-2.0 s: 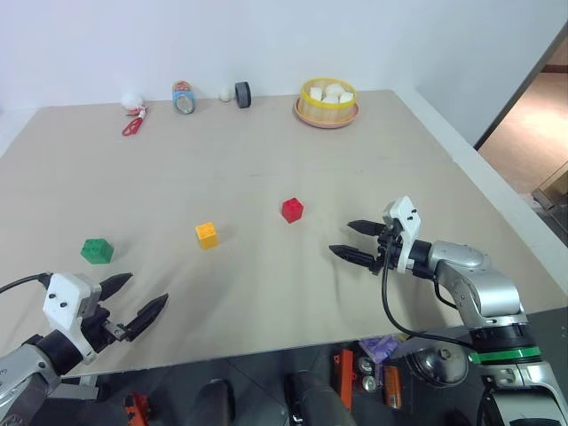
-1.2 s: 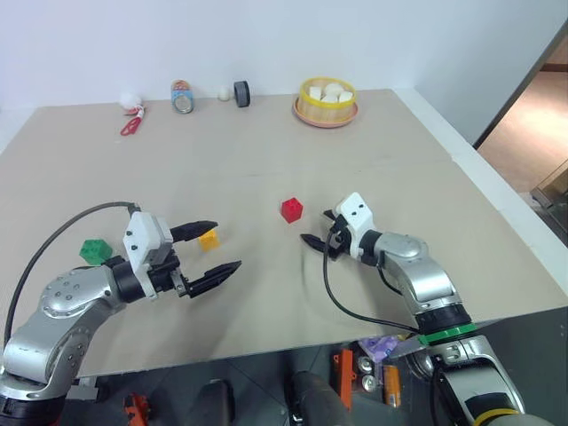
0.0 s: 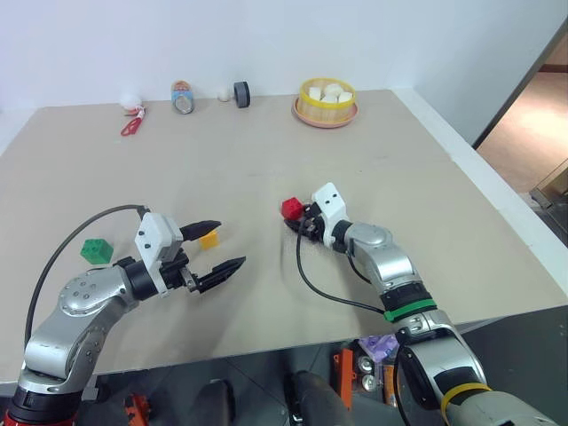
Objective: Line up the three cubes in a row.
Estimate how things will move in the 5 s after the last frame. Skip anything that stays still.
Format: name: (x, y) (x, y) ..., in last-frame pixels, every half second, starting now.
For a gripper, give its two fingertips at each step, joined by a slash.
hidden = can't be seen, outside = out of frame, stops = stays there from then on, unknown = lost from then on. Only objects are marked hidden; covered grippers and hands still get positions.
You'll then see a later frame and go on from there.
red cube: (292, 209) (291, 203) (303, 234) (309, 253) (310, 257) stops
left gripper: (222, 223)/(246, 256) (218, 222)/(244, 255) (214, 229)/(236, 267) (210, 234)/(231, 272) (206, 237)/(228, 274) (195, 243)/(219, 275) (142, 272)/(176, 282) (81, 287)/(124, 277) (64, 273)/(107, 263) (73, 263)/(115, 256) (96, 238)/(144, 241)
right gripper: (297, 206)/(284, 219) (297, 202)/(284, 212) (309, 230)/(300, 246) (313, 245)/(309, 266) (313, 246)/(311, 270) (322, 237)/(323, 261) (336, 193)/(334, 216) (276, 168)/(271, 192) (262, 212)/(260, 240) (267, 218)/(265, 246) (266, 217)/(264, 245)

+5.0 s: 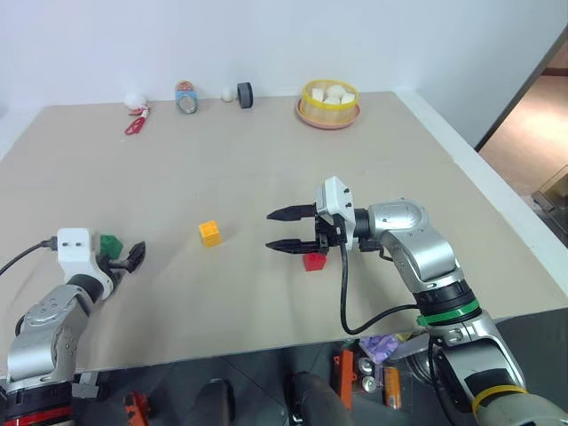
green cube: (107, 248) (106, 252) (141, 251) (199, 246) (253, 248) (270, 259) (261, 261) stops
left gripper: (96, 238)/(144, 241) (92, 251)/(127, 248) (130, 250)/(158, 251) (193, 243)/(215, 253) (250, 244)/(265, 259) (266, 253)/(280, 270) (257, 254)/(272, 272) (259, 254)/(273, 272) (260, 253)/(273, 272) (261, 251)/(274, 272) (266, 248)/(274, 287)
right gripper: (266, 217)/(264, 245) (267, 214)/(265, 243) (278, 219)/(278, 248) (299, 226)/(300, 256) (315, 233)/(318, 263) (313, 230)/(313, 260) (319, 237)/(320, 266) stops

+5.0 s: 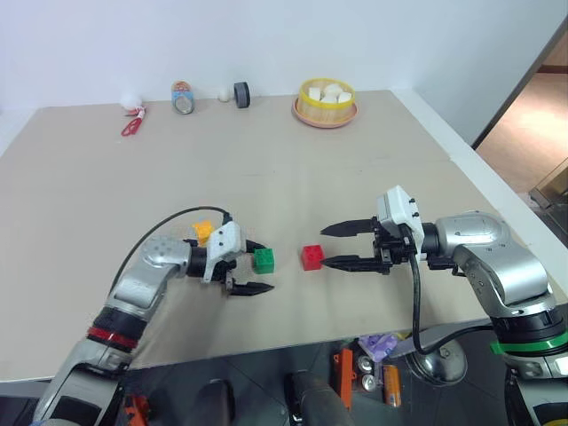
yellow cube: (207, 235) (207, 235) (207, 235) (207, 235) (207, 235) (207, 234) (208, 238) (213, 263) (216, 267) stops
left gripper: (266, 248)/(274, 287) (220, 217)/(238, 251) (173, 218)/(205, 239) (159, 235)/(191, 252) (183, 227)/(208, 248) (198, 227)/(219, 246) (202, 236)/(220, 246) (209, 255)/(223, 277) (213, 258)/(225, 280) stops
right gripper: (319, 233)/(319, 262) (318, 231)/(319, 260) (308, 225)/(308, 254) (300, 224)/(298, 254) (299, 224)/(297, 255) (301, 223)/(298, 253) (302, 224)/(299, 254) (306, 229)/(304, 260) (310, 232)/(308, 262) (313, 232)/(311, 262) (314, 230)/(311, 260)

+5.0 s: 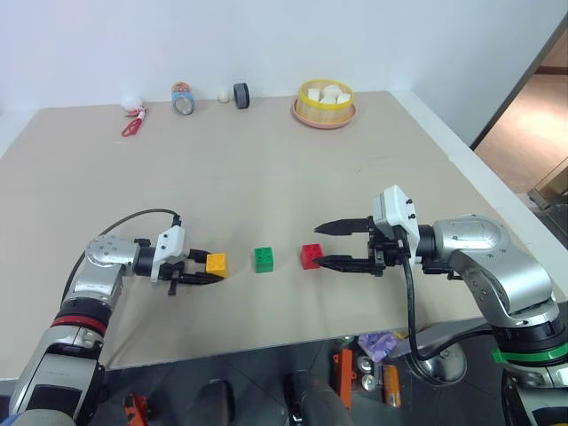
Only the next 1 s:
left gripper: (214, 256)/(225, 279) (224, 249)/(224, 283) (194, 248)/(197, 284)

